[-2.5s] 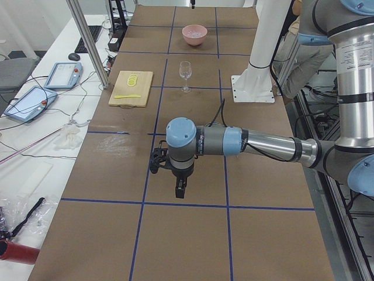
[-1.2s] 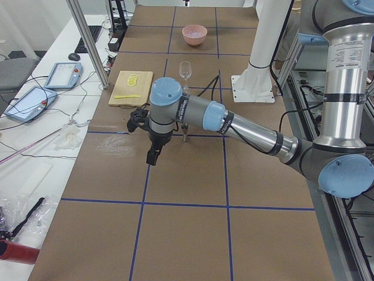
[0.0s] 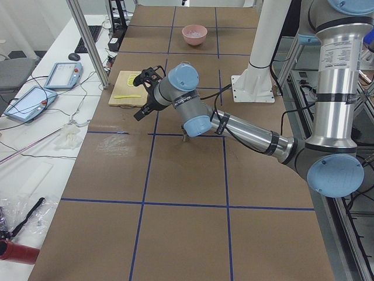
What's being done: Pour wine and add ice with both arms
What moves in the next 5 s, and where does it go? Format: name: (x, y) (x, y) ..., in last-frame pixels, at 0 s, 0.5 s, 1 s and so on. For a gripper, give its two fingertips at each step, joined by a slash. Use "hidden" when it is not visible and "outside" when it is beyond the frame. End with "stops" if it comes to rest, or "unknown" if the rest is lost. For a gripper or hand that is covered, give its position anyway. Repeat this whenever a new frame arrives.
robot's left gripper: (138, 117)/(153, 105) (158, 117)/(169, 104) (170, 121)/(177, 108) (176, 129)/(180, 116) (178, 131)/(181, 119) (179, 134)/(182, 121) (182, 137)/(184, 126) (184, 138)/(186, 131) stops

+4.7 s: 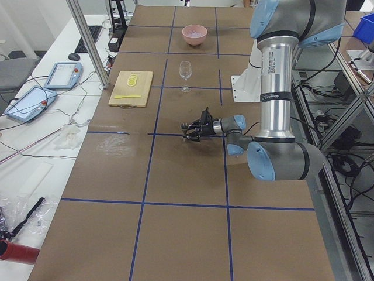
steel jigger: (185, 132) (184, 129) (184, 127) (184, 124) (184, 109) (184, 94) (185, 78) (184, 75) (183, 73) (183, 71) (182, 68)
robot's left gripper: (183, 136)/(184, 130) (183, 136)/(184, 130) (183, 133)/(183, 130) (182, 127)/(183, 124) (180, 109)/(181, 107) (179, 89)/(181, 87) (181, 79)/(183, 78) (182, 76)/(184, 75) (180, 76)/(182, 76) (180, 72)/(182, 72) (180, 69)/(182, 70)

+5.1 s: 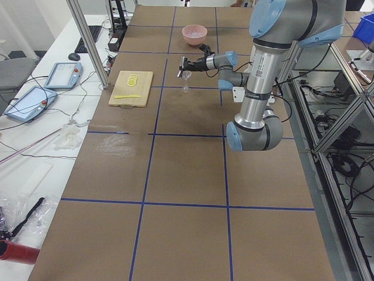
steel jigger: (182, 67) (180, 67) (179, 66) (178, 64) (177, 62) (177, 60) (177, 58) (176, 61) (175, 71) (176, 87) (176, 106)
robot's left gripper: (179, 69)/(181, 70) (177, 68)/(179, 69) (176, 66)/(177, 68) (175, 64)/(176, 67) (174, 61)/(175, 64) (174, 58)/(175, 61) (173, 56)/(174, 59) (173, 57)/(174, 59) (172, 69)/(174, 71) (173, 90)/(175, 89) (173, 109)/(175, 107)

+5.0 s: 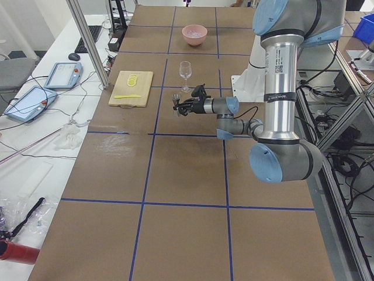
steel jigger: (176, 105) (174, 123) (176, 127) (180, 129) (183, 131) (183, 132) (183, 132) (183, 132) (183, 132) hidden hidden
robot's left gripper: (173, 108)/(175, 106) (171, 126)/(172, 123) (174, 134)/(174, 131) (179, 134)/(180, 132) (181, 134)/(181, 132) (180, 136)/(182, 129) (177, 134)/(180, 121) (176, 129)/(179, 116) (165, 131)/(171, 120) (142, 144)/(153, 135) (122, 162)/(137, 152)

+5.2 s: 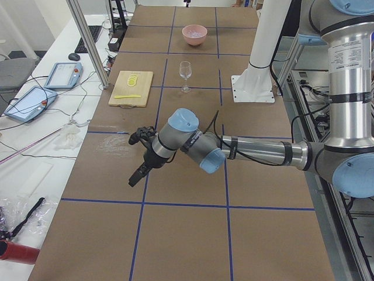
clear ice cube: (195, 35) (195, 35) (195, 35) (195, 35) (195, 35) (195, 35) (194, 33) (192, 32) (190, 32) (185, 37) (184, 50)
robot's left gripper: (131, 184)/(144, 171) (166, 212)/(173, 192) (182, 206)/(186, 185) (180, 203)/(184, 182) (179, 202)/(183, 181) (179, 202)/(183, 181) (178, 202)/(183, 181) (178, 202)/(183, 181) (177, 201)/(182, 180) (175, 198)/(180, 177) (174, 195)/(179, 175)
robot's right gripper: (187, 9)/(185, 4) (188, 9)/(186, 6) (189, 14)/(187, 11) (192, 26)/(190, 22) (193, 33)/(191, 29) (195, 36)/(193, 32) (195, 37)/(194, 35) (194, 35)/(194, 34) (189, 32)/(188, 30) (185, 37)/(184, 36) (182, 53)/(182, 51)

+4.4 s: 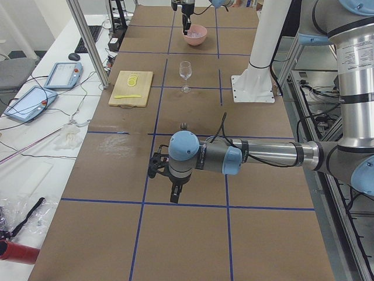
clear ice cube: (185, 35) (184, 48) (183, 60) (184, 62) (185, 65) (185, 75) stops
robot's right gripper: (185, 35)/(184, 34) (183, 51)/(182, 49) (182, 61)/(182, 59) (183, 63)/(183, 60) (184, 64)/(183, 58) (181, 59)/(181, 51) (175, 37)/(173, 30) (175, 18)/(172, 12) (187, 4)/outside (194, 6)/(193, 0) (195, 8)/(194, 3)

